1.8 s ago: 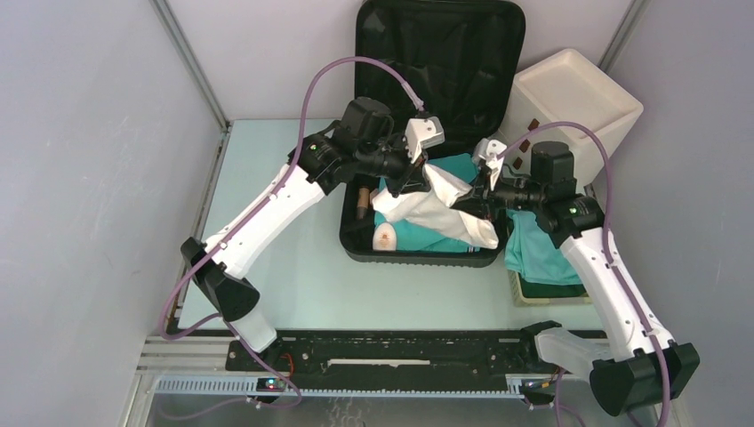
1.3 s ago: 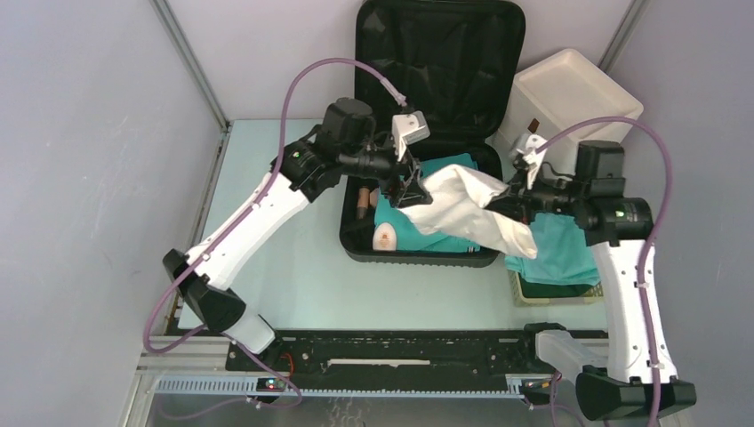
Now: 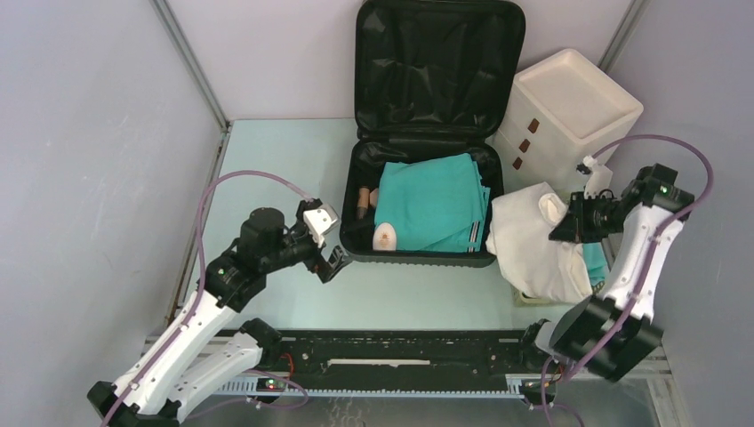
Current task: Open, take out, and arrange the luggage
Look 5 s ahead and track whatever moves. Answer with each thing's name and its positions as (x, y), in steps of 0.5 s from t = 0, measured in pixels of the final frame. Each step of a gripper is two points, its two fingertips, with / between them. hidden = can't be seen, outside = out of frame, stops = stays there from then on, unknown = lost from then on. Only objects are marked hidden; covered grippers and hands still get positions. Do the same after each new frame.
robot's left gripper: (331, 227)/(352, 258) (331, 226)/(352, 257) (331, 226)/(352, 256) (332, 226)/(353, 256) (334, 227)/(354, 256) (329, 212)/(354, 234) (360, 192)/(384, 192) (366, 192)/(390, 189) (380, 204)/(399, 202) (393, 197)/(393, 197) (402, 190)/(402, 190)
robot's right gripper: (554, 236)/(555, 236) (560, 233)/(572, 234) (559, 203)/(578, 198) (488, 242)/(494, 234) (521, 246)/(525, 243) (495, 232)/(505, 215) (496, 239)/(507, 224) stops

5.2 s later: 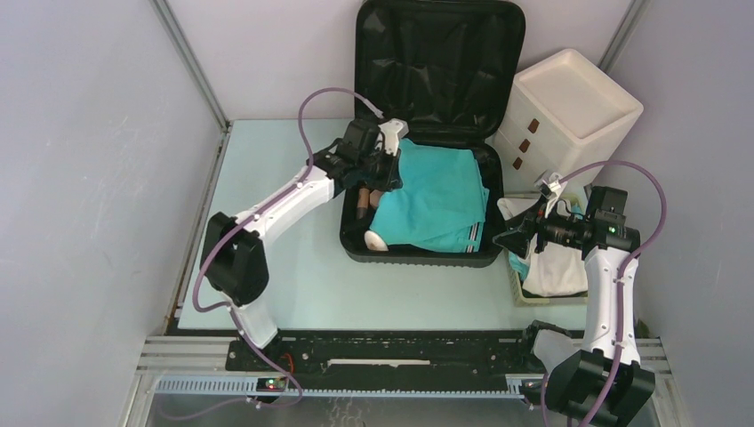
teal garment with striped trim: (431, 198) (430, 194) (429, 190) (428, 199) (427, 207) (429, 209) (433, 210) (437, 211) (449, 208) (505, 197) (577, 193)
robot's left gripper: (401, 185)/(401, 185) (410, 180)/(410, 180) (411, 176)/(411, 176) (408, 172)/(408, 172) (413, 177)/(413, 177) (413, 180)/(413, 180) (415, 185)/(415, 185) (415, 187)/(415, 187) (409, 159)/(415, 191) (349, 173)/(370, 211) (322, 206)/(346, 237)
robot's right gripper: (494, 238)/(505, 222) (494, 238)/(506, 222) (493, 239)/(504, 222) (484, 220)/(494, 184) (459, 189)/(466, 160) (475, 165)/(488, 139) (448, 182)/(454, 154) (447, 200)/(449, 188) (472, 180)/(472, 180) (542, 175)/(542, 175) (627, 171)/(627, 171)

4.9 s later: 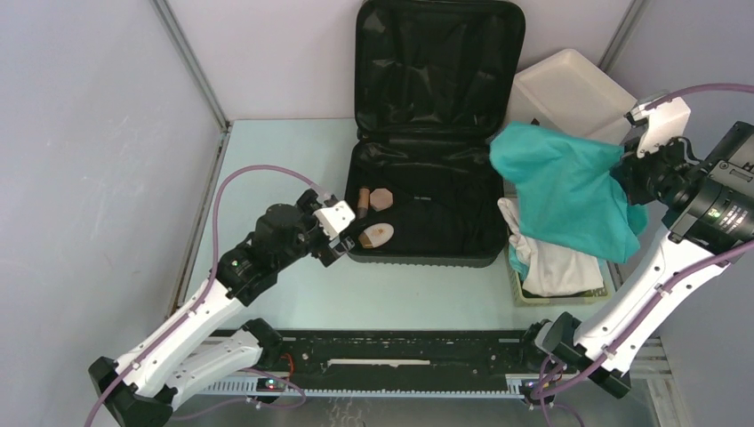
teal garment with striped trim: (569, 191) (626, 211) (653, 226) (658, 226) (667, 216) (641, 216) (614, 217) (584, 229) (563, 238) stops
robot's right gripper: (619, 169)/(619, 169) (691, 192)/(691, 192) (708, 200)/(708, 200) (714, 201)/(714, 201) (731, 195)/(731, 195) (697, 212)/(697, 212) (644, 203)/(644, 203) (565, 222)/(565, 222) (515, 230)/(516, 229) (511, 225)/(527, 217) (545, 236)/(551, 235)

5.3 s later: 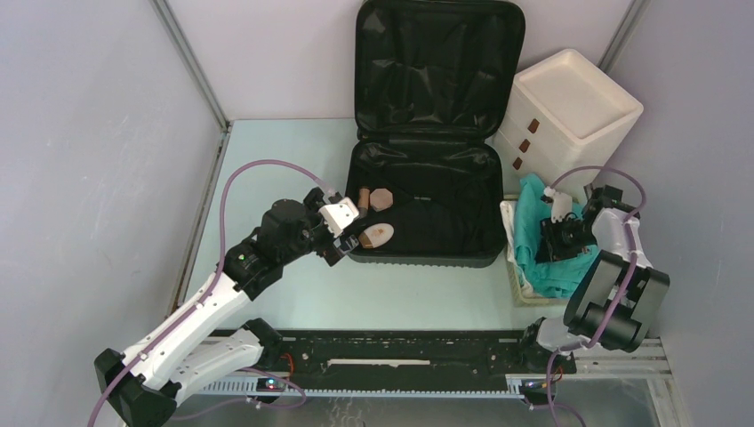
robot's left gripper: (329, 208)/(352, 239) (330, 208)/(352, 239) (331, 209)/(353, 240) (332, 209)/(354, 240) (332, 210)/(354, 241) (335, 205)/(359, 234) (326, 180)/(355, 186) (337, 134)/(360, 135) (344, 151)/(361, 150) (353, 151)/(358, 150) (355, 152)/(355, 152)
robot's right gripper: (536, 260)/(542, 259) (559, 259)/(584, 245) (558, 288)/(577, 269) (560, 279)/(560, 279) (537, 293)/(546, 280) (507, 243)/(520, 226) (496, 243)/(507, 228) (499, 240)/(512, 225) (509, 235)/(523, 223) stops

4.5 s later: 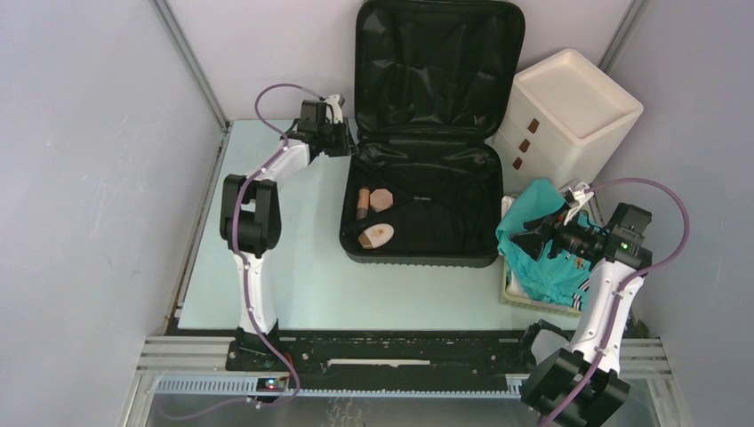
black suitcase: (431, 133) (430, 134) (425, 137) (418, 139) (418, 139) (416, 140) (414, 141) (392, 144) (361, 140) (332, 131) (314, 126)
white oval bottle: (376, 236) (375, 236) (367, 238) (357, 241) (357, 241) (356, 241) (353, 244) (337, 249) (325, 250) (305, 234) (289, 225)
tan cosmetic tube: (363, 203) (362, 203) (355, 205) (347, 208) (346, 208) (346, 208) (343, 210) (327, 215) (311, 217) (289, 205) (273, 196)
pink octagonal compact: (381, 199) (380, 199) (373, 201) (365, 204) (365, 204) (365, 205) (362, 207) (346, 212) (329, 212) (306, 198) (290, 189)
robot's left gripper: (353, 151)/(358, 150) (355, 152)/(355, 152) (347, 155)/(347, 155) (342, 154)/(342, 154) (343, 155)/(343, 155) (343, 154)/(343, 154) (341, 155)/(341, 155) (325, 161)/(325, 161) (299, 166)/(299, 166) (273, 153)/(273, 153) (255, 144)/(255, 144)
robot's right gripper: (511, 235)/(524, 223) (511, 235)/(525, 223) (511, 235)/(525, 223) (495, 185)/(514, 170) (501, 57)/(524, 55) (503, 59)/(517, 58) (507, 59)/(507, 59) (480, 59)/(480, 59) (430, 43)/(430, 43) (397, 39)/(397, 39) (378, 43)/(378, 43)

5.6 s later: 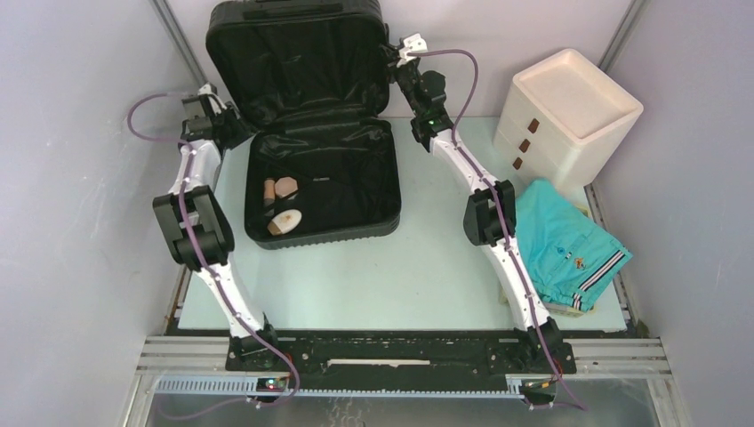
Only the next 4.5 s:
white drawer unit: (565, 120) (565, 120) (565, 120) (565, 120) (565, 120) (565, 120) (565, 120) (564, 121) (554, 123) (530, 123)
robot's left gripper: (248, 136)/(257, 130) (247, 125)/(259, 118) (248, 127)/(261, 120) (247, 136)/(267, 130) (266, 168)/(295, 169) (271, 198)/(305, 204) (271, 200)/(305, 206) (276, 202)/(308, 208) (280, 203)/(312, 210) (284, 202)/(314, 210)
robot's right gripper: (380, 45)/(381, 44) (374, 48)/(385, 43) (363, 58)/(384, 44) (382, 71)/(401, 40) (535, 130)/(564, 110) (558, 126)/(584, 115) (544, 127)/(562, 120) (555, 127)/(562, 124) (545, 129)/(545, 129) (514, 133)/(514, 133)

